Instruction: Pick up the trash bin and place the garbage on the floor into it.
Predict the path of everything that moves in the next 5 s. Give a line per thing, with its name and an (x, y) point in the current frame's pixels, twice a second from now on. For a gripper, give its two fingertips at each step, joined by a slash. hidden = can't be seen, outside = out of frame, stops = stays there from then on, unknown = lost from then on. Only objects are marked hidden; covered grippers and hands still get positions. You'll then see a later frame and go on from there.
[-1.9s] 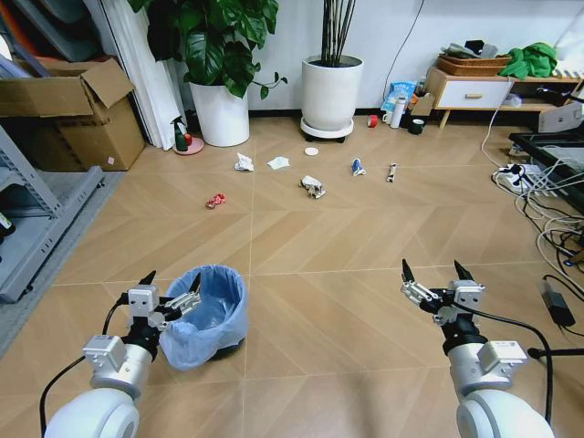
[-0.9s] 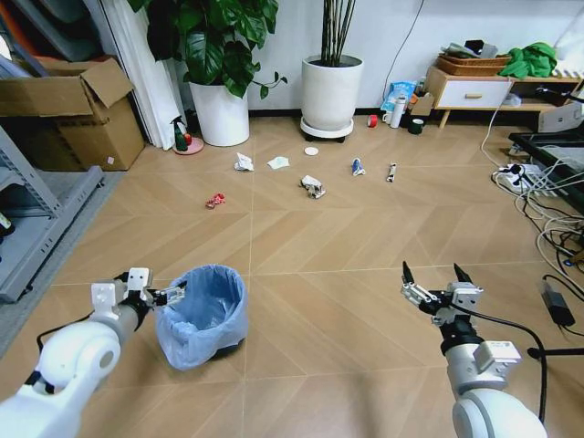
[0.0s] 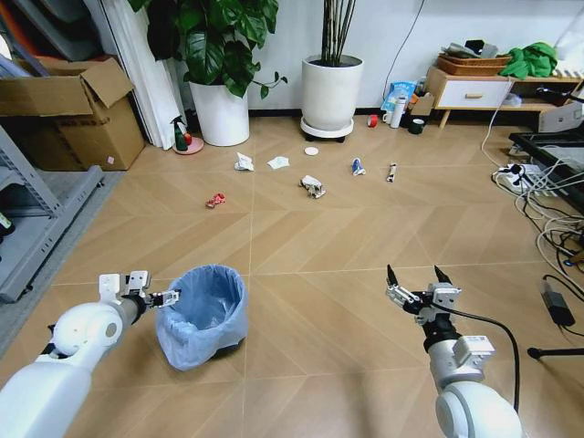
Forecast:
trash bin with blue liner: (203, 316) (203, 316) (203, 316) (201, 315) (200, 305) (206, 296) (214, 300) stops
crushed red can: (215, 201) (215, 201) (215, 201) (215, 201) (215, 201) (216, 202) (218, 207) (230, 225) (241, 242) (256, 263) (275, 289)
crumpled white paper: (244, 163) (244, 163) (244, 163) (244, 163) (244, 163) (244, 164) (247, 168) (258, 180) (269, 192) (284, 206) (301, 222)
pale blue-white tissue: (278, 162) (278, 162) (278, 162) (278, 162) (278, 162) (279, 163) (282, 167) (294, 179) (308, 191) (323, 203) (343, 219)
crumpled newspaper: (312, 187) (312, 187) (312, 187) (312, 187) (312, 187) (313, 188) (317, 192) (334, 208) (351, 223) (373, 241) (399, 262)
robot's left gripper: (146, 294)/(178, 291) (156, 297)/(186, 295) (169, 299)/(185, 298) (175, 300)/(175, 300) (169, 285)/(169, 285) (175, 283)/(176, 283) (179, 285)/(179, 285) stops
robot's right gripper: (432, 267)/(392, 267) (432, 267)/(392, 267) (432, 268)/(392, 268) (436, 266)/(395, 266) (453, 259)/(411, 256) (468, 258)/(424, 255) (466, 259)/(421, 256) (463, 260)/(419, 258) (460, 261)/(417, 259) stops

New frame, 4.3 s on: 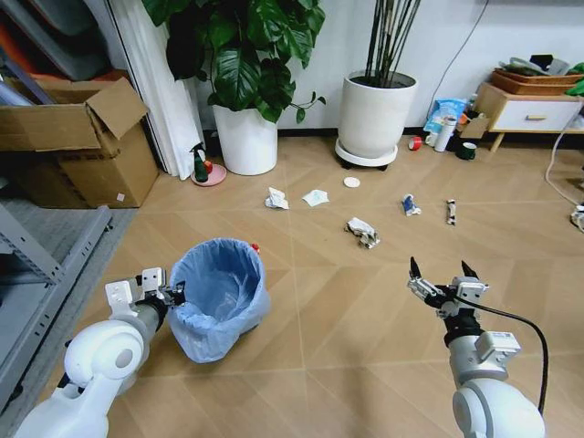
crushed red can: (249, 253) (267, 278) (286, 304) (292, 316) (298, 328) (298, 328) (298, 328) (298, 328) (299, 328) (300, 328) (305, 292)
crumpled white paper: (276, 199) (294, 215) (312, 232) (318, 239) (323, 246) stops
pale blue-white tissue: (316, 197) (335, 213) (354, 228) (360, 235) (367, 242) stops
crumpled newspaper: (362, 233) (389, 254) (415, 275) (426, 285) (436, 296) stops
robot's right gripper: (458, 262)/(415, 260) (459, 263)/(415, 260) (458, 263)/(415, 261) (449, 266)/(407, 264) (401, 270)/(368, 274) (332, 297)/(306, 306) (319, 325)/(292, 327) (315, 326)/(288, 326) (310, 330)/(293, 329) (302, 329)/(300, 329) (309, 301)/(309, 301)

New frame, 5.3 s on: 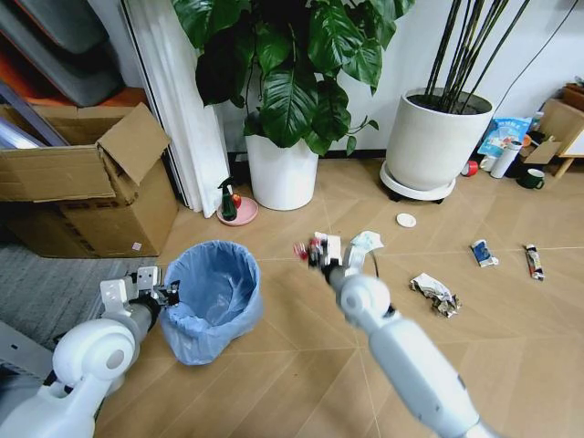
trash bin with blue liner: (211, 301) (214, 303) (211, 302) (210, 303) (211, 305) (214, 307) (215, 308) (216, 311) stops
crushed red can: (308, 249) (219, 210) (207, 279) (223, 317) (223, 317) (224, 320) (225, 322) (226, 324) stops
crumpled white paper: (323, 246) hidden (323, 246) (323, 246) (323, 246) (322, 248) (324, 268) (325, 287) (325, 306) (317, 310) (304, 310)
pale blue-white tissue: (367, 242) (367, 242) (367, 242) (367, 242) hidden (366, 244) (371, 262) (374, 280) (376, 297) (369, 301) (357, 301)
crumpled newspaper: (436, 296) (436, 296) (436, 296) (436, 296) (436, 296) (435, 297) (448, 323) (458, 349) (467, 374) hidden hidden
robot's left gripper: (177, 283)/(177, 283) (180, 281)/(181, 281) (181, 283)/(181, 283) (180, 282)/(181, 282) (180, 285)/(180, 285) (182, 287)/(182, 287) (184, 288)/(184, 287) (184, 289)/(185, 288) (186, 291)/(186, 291) stops
robot's right gripper: (309, 251)/(309, 251) (239, 197)/(239, 197) (204, 267)/(199, 269) (219, 249)/(195, 255) (313, 203)/(282, 209) (374, 242)/(344, 244) (382, 259)/(352, 260) (378, 262)/(348, 263) (377, 271)/(347, 271) (375, 273)/(345, 274) (374, 276)/(344, 276)

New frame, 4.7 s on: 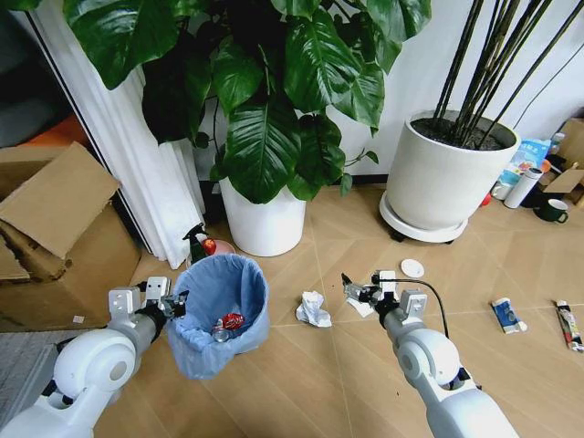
trash bin with blue liner: (217, 315) (217, 315) (204, 315) (195, 315) (194, 318) (195, 320) (196, 321) (198, 322) (199, 321) (200, 315) (204, 312)
crushed red can: (228, 327) (227, 327) (215, 326) (205, 326) (205, 328) (206, 331) (206, 331) (208, 332) (209, 332) (210, 328) (214, 327)
crumpled white paper: (313, 310) (298, 310) (292, 310) (292, 310) (292, 310) (291, 310) (289, 305) (294, 292) (297, 268) (273, 216) (208, 216)
pale blue-white tissue: (365, 301) (352, 300) (347, 300) stops
robot's left gripper: (186, 293)/(186, 293) (187, 295)/(187, 295) (170, 292)/(170, 292) (158, 295)/(159, 295) (162, 298)/(162, 298) (162, 299)/(162, 299) (162, 300)/(162, 300) (163, 301)/(163, 301) (167, 301)/(167, 301) (172, 290)/(172, 290) (178, 287)/(178, 287)
robot's right gripper: (375, 274)/(344, 274) (375, 276)/(344, 277) (359, 281)/(332, 285) (313, 294)/(291, 304) (303, 296)/(282, 305) (295, 304)/(274, 314) (286, 306)/(276, 311) (286, 305)/(285, 305) (298, 278)/(298, 278) (278, 207)/(278, 208) (206, 223)/(206, 223)

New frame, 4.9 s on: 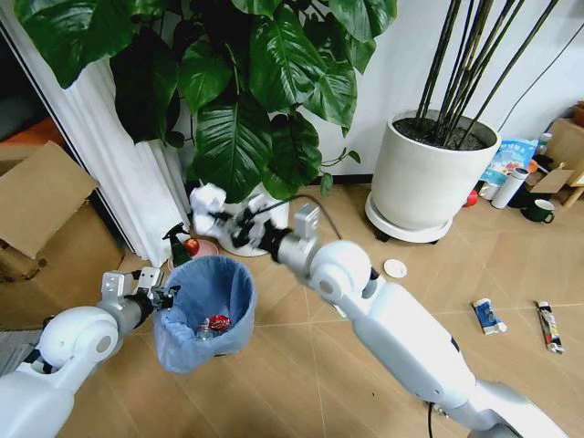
crumpled white paper: (208, 210) (207, 241) (208, 262) (209, 270) (204, 297) (220, 311) (223, 313) (224, 316) stops
robot's right gripper: (213, 212)/(212, 212) (209, 263)/(203, 267) (212, 260)/(189, 277) (216, 261)/(185, 285) (225, 271)/(195, 293) (239, 247)/(208, 265) (325, 255)/(297, 258) (373, 302)/(348, 299) (370, 294)/(346, 292) (362, 299)/(344, 297) (354, 299)/(349, 299)

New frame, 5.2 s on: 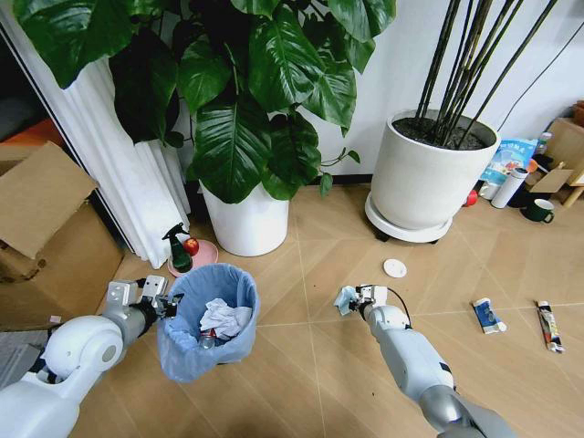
trash bin with blue liner: (207, 321) (209, 322) (211, 321) (210, 318) (208, 318) (207, 318) (208, 320) (215, 325) stops
crushed red can: (214, 335) (216, 336) (218, 335) (217, 333) (215, 332) (215, 332) (214, 335) (221, 339) (222, 341) stops
crumpled white paper: (224, 318) (227, 319) (228, 318) (228, 316) (227, 316) (226, 316) (226, 318) (233, 322) stops
pale blue-white tissue: (348, 300) (331, 259) (281, 230) (218, 249) (218, 299) (225, 320) (228, 322) (235, 327) stops
robot's left gripper: (181, 296)/(181, 296) (182, 296)/(182, 296) (185, 296)/(185, 296) (183, 292)/(184, 292) (182, 292)/(183, 292) (182, 293)/(183, 293) (182, 295)/(182, 295) (189, 300)/(189, 300) stops
robot's right gripper: (351, 299)/(351, 299) (352, 270)/(352, 270) (299, 218)/(299, 218) (215, 248)/(215, 248) (221, 282)/(211, 290) (228, 273)/(202, 294) (305, 246)/(280, 262) (404, 298)/(380, 311) (445, 351)/(420, 363) (437, 369)/(412, 377) (424, 372)/(412, 375)

